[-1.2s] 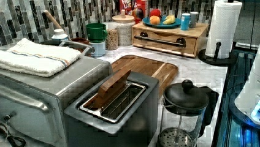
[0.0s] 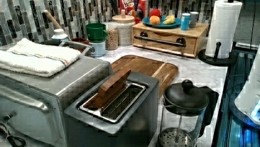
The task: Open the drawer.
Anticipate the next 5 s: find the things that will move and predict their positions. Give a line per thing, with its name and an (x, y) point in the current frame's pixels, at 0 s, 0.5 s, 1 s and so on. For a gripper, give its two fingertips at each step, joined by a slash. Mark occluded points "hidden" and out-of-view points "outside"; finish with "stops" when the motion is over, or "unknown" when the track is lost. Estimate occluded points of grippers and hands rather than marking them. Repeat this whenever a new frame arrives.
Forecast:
robot gripper: (115, 11)/(135, 9) (115, 15)/(130, 12) (115, 20)/(126, 15) (129, 29)/(138, 23) (153, 42)/(160, 35) (148, 42)/(155, 35) (144, 41)/(150, 35) (140, 42)/(146, 35) (143, 43)/(150, 35) (146, 47)/(153, 39) (147, 51)/(155, 43)

